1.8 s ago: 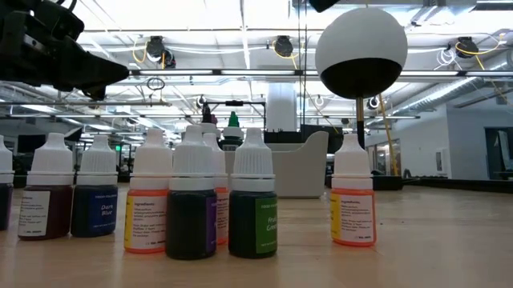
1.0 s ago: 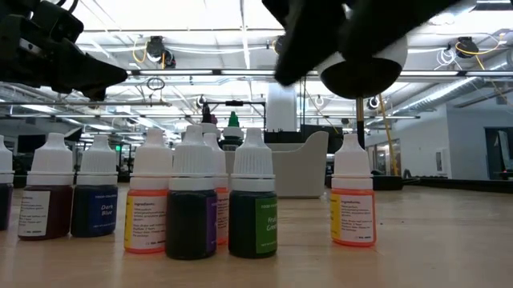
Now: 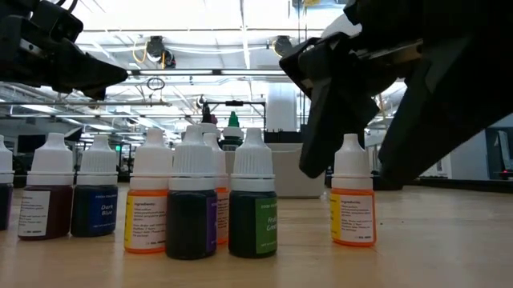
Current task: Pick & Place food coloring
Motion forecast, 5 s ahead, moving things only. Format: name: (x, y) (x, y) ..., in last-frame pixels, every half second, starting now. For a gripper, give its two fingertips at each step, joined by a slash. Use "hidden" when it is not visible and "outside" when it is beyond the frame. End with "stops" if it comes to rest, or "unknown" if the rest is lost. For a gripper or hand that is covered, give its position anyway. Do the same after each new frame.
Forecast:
yellow food coloring bottle: (353, 194) (353, 194) (353, 194) (362, 121) (347, 6) (385, 27) (373, 38) (301, 77) (278, 129) hidden hidden
robot's right gripper: (359, 188)/(300, 177) (346, 186)/(291, 181) (340, 191)/(295, 188) (337, 154)/(321, 156) outside (389, 26)/(384, 31) (376, 25)/(373, 29) (289, 69)/(289, 71) (267, 128)/(267, 129) (269, 160)/(269, 159) (266, 156)/(267, 156)

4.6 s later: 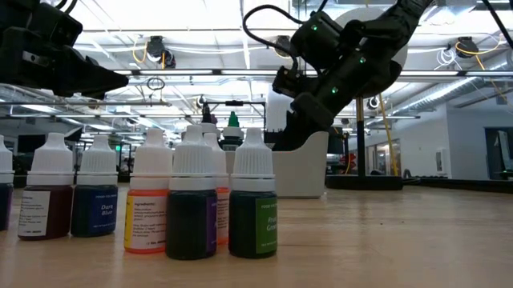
white plastic caddy: (263, 166) (271, 166) (278, 166) (282, 166) (282, 166) (283, 166) (283, 166) (277, 166) (272, 166) stops
robot's right gripper: (269, 160)/(270, 160) (265, 157)/(266, 157) (268, 171)/(269, 170) (265, 163)/(267, 163) (302, 112)/(303, 111) (343, 124)/(343, 124) (350, 165)/(350, 165) (336, 171)/(336, 171) (332, 166)/(332, 166) (337, 167)/(337, 167) (362, 99)/(362, 99)

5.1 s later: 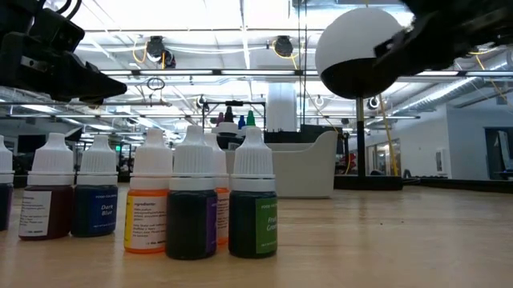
robot's left gripper: (128, 88)/(125, 86) (128, 87)/(125, 86) (127, 88)/(125, 86) (135, 72)/(133, 70) (138, 43)/(138, 42) (97, 51)/(76, 33) (24, 80)/outside (17, 149)/outside (27, 166)/outside (16, 185)/outside outside
robot's right gripper: (371, 70)/(371, 70) (404, 45)/(404, 45) (395, 48)/(395, 48) (397, 51)/(397, 51) (397, 40)/(397, 40) stops

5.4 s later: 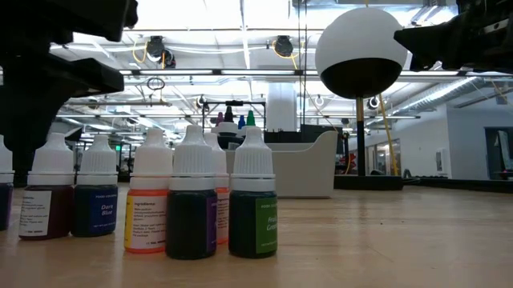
red food coloring bottle: hidden hidden hidden (95, 3) (91, 73) (180, 18) (293, 78) (291, 140) hidden hidden hidden
robot's left gripper: (14, 187)/outside (5, 189)/outside (4, 163)/outside (105, 4)/outside (92, 91)/(87, 86) (186, 20)/(185, 14) (294, 77)/(295, 74) (295, 138)/(296, 138) (304, 145)/(305, 144) (293, 170)/(294, 171) (301, 169)/(304, 170)

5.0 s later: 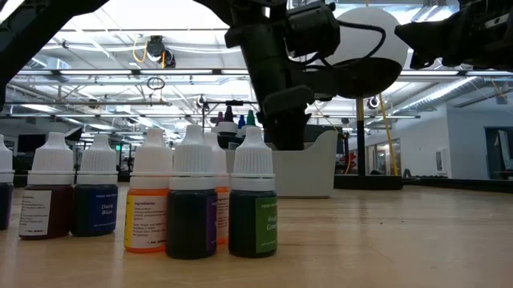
robot's left gripper: (301, 169)/(304, 170) (252, 37)/(247, 32) outside (147, 31)/(147, 31) (134, 58)/(134, 58) (127, 66)/(127, 66) (139, 59)/(138, 59) (137, 56)/(135, 55) (137, 71)/(135, 70) (139, 75)/(139, 75) (141, 77)/(138, 74)
robot's right gripper: (398, 31)/(398, 31) (398, 33)/(398, 33) (398, 34)/(398, 34) (397, 44)/(397, 44) (395, 52)/(395, 52) (395, 54)/(395, 54) (392, 39)/(392, 39) (339, 26)/(339, 26) outside outside (247, 88)/(228, 101)

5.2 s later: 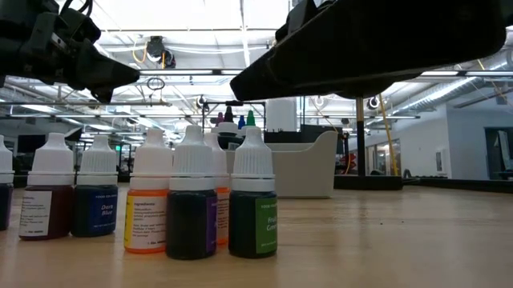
green food coloring bottle: (253, 198) (248, 198) (263, 243) (269, 259) stops
robot's right gripper: (247, 86)/(227, 100) (253, 70)/(237, 91) (233, 149)/(227, 149) (225, 141)/(224, 137) (200, 153)/(200, 148) (197, 162)/(192, 156) (196, 169)/(189, 159) (199, 171)/(187, 161) (195, 168)/(183, 159) (192, 166)/(185, 161) (190, 164)/(188, 164)

